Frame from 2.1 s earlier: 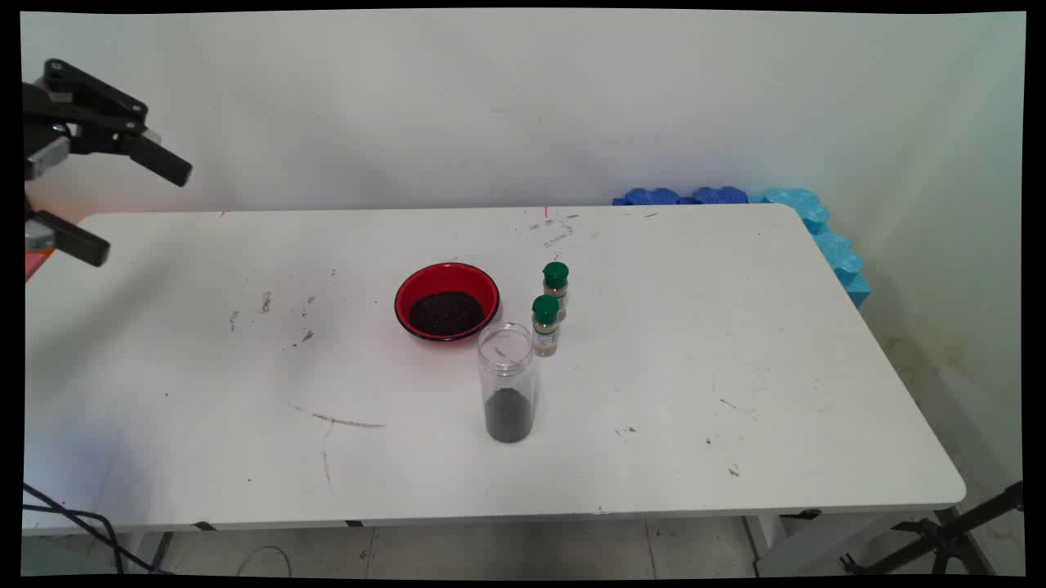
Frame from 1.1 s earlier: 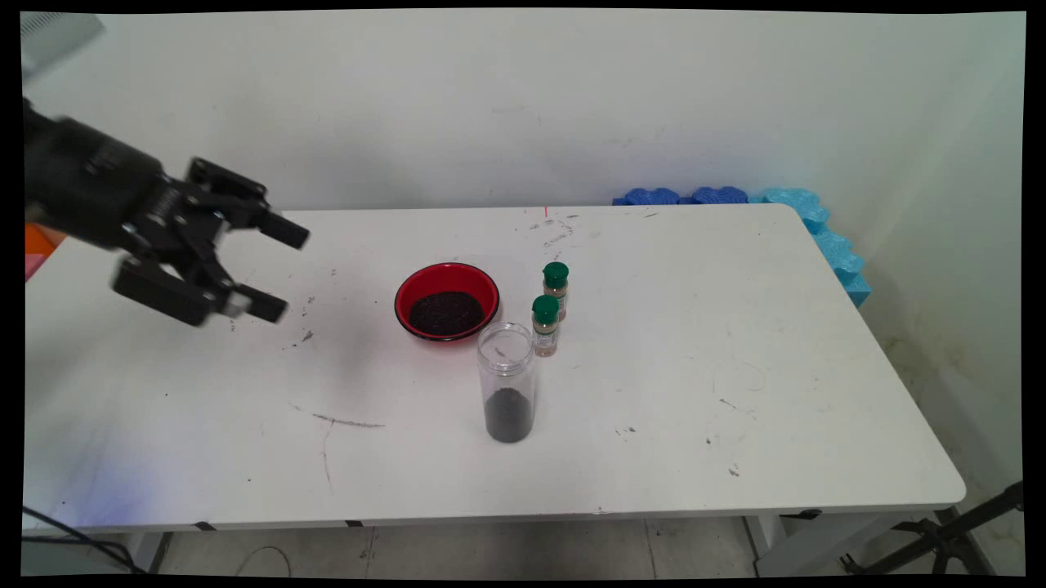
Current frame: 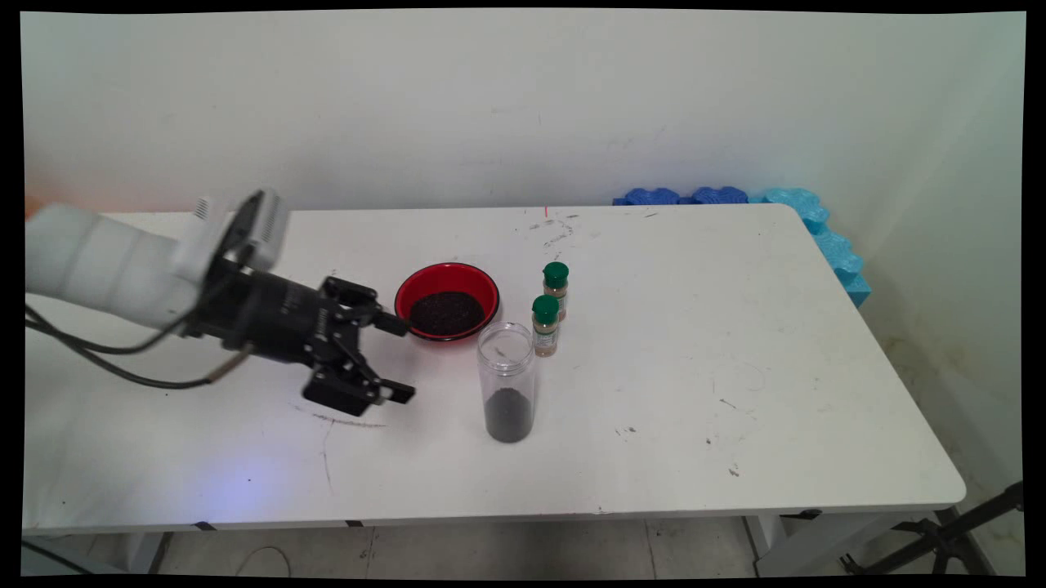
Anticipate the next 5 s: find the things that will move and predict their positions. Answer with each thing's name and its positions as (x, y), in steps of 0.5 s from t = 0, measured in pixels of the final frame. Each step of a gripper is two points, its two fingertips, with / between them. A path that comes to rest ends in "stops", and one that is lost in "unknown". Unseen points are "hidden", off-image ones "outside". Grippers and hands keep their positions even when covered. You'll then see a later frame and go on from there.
clear plastic jar: (508, 384) (508, 384) (508, 384) (508, 384) (511, 381) (505, 370) (495, 344) (486, 310) (478, 274) (472, 247) (470, 238)
black two-finger gripper: (412, 395)/(407, 328) (452, 401)/(445, 336) (493, 408)/(482, 344) (514, 409)/(504, 348) (522, 401)/(515, 353) (519, 388)/(511, 344) (510, 359)/(502, 318) (500, 321)/(494, 284) (494, 272)/(489, 256) (490, 233)/(484, 236) (487, 214)/(470, 232)

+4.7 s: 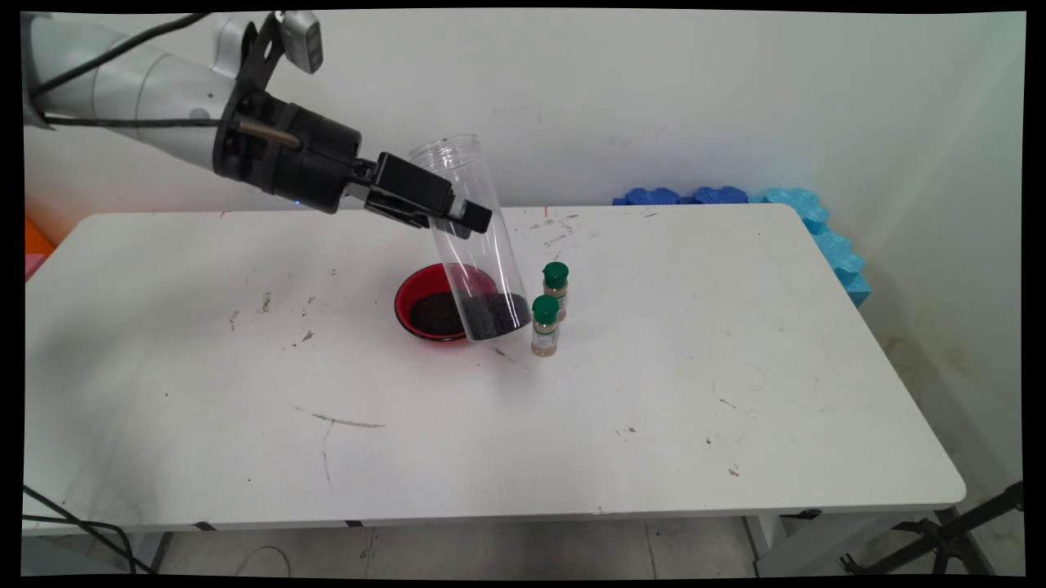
clear plastic jar: (471, 240) (469, 237) (467, 240) (467, 244) (473, 247) (485, 244) (494, 234) (498, 227) (502, 223) (505, 218) (508, 213)
black two-finger gripper: (489, 220)/(481, 230) (485, 209)/(462, 234) (476, 203)/(453, 238) (471, 203)/(449, 248) (475, 209)/(455, 261) (483, 209)/(466, 265) (489, 203)/(479, 260) (490, 199)/(483, 258) (493, 197)/(488, 255) (495, 194)/(492, 251) (497, 191)/(496, 247)

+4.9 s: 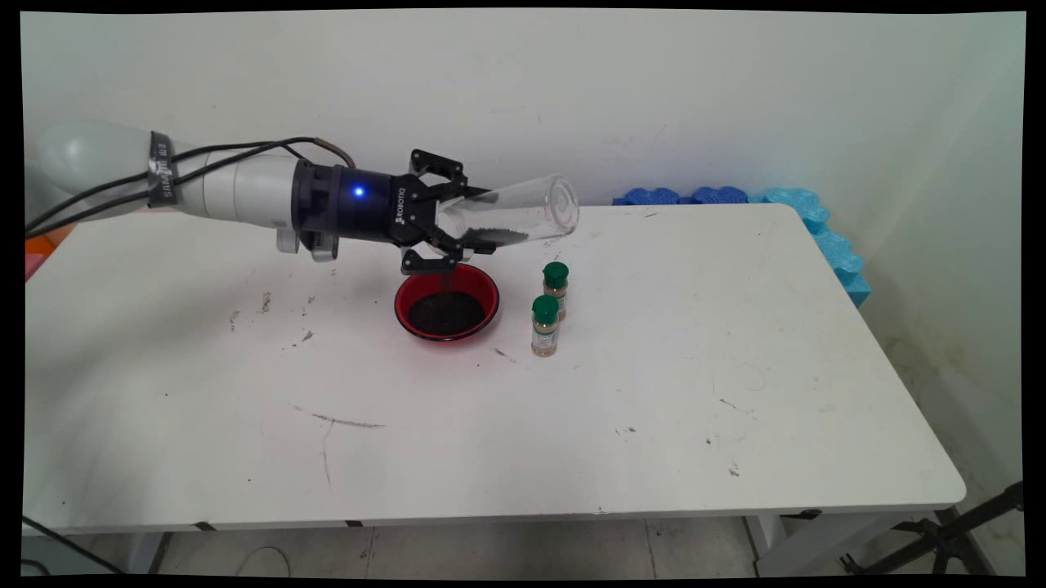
clear plastic jar: (508, 214) (510, 206) (511, 198) (512, 190) (513, 182) (513, 173) (511, 166) (510, 159) (507, 161) (501, 166) (495, 179)
black two-finger gripper: (497, 191)/(495, 248) (498, 188)/(498, 242) (498, 184)/(501, 236) (499, 181)/(503, 231) (498, 178)/(503, 225) (496, 170)/(503, 217) (494, 163)/(502, 210) (492, 157)/(500, 203) (491, 155)/(497, 205) (488, 152)/(492, 206) (483, 170)/(490, 191)

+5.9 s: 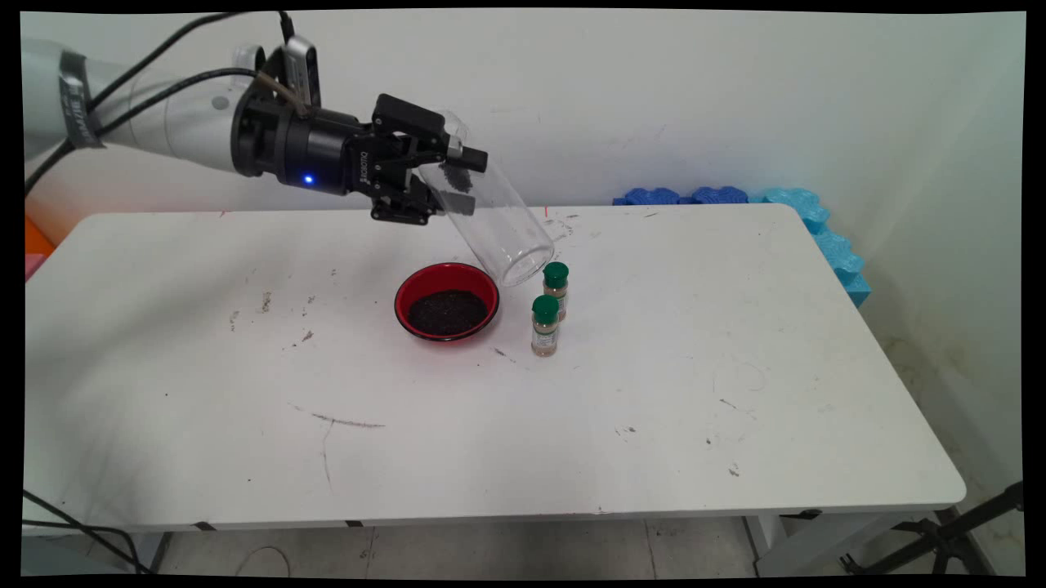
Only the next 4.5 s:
clear plastic jar: (482, 203) (470, 224) (459, 246) (450, 269) (453, 298) (460, 326) (462, 336) (464, 347) (463, 354) (459, 359)
black two-finger gripper: (474, 206)/(485, 162) (469, 230)/(477, 190) (463, 254)/(468, 218) (459, 280)/(462, 246) (462, 317)/(470, 276) (470, 345)/(476, 302) (473, 353)/(476, 312) (476, 361)/(476, 321) (474, 369)/(474, 328) (474, 375)/(472, 336)

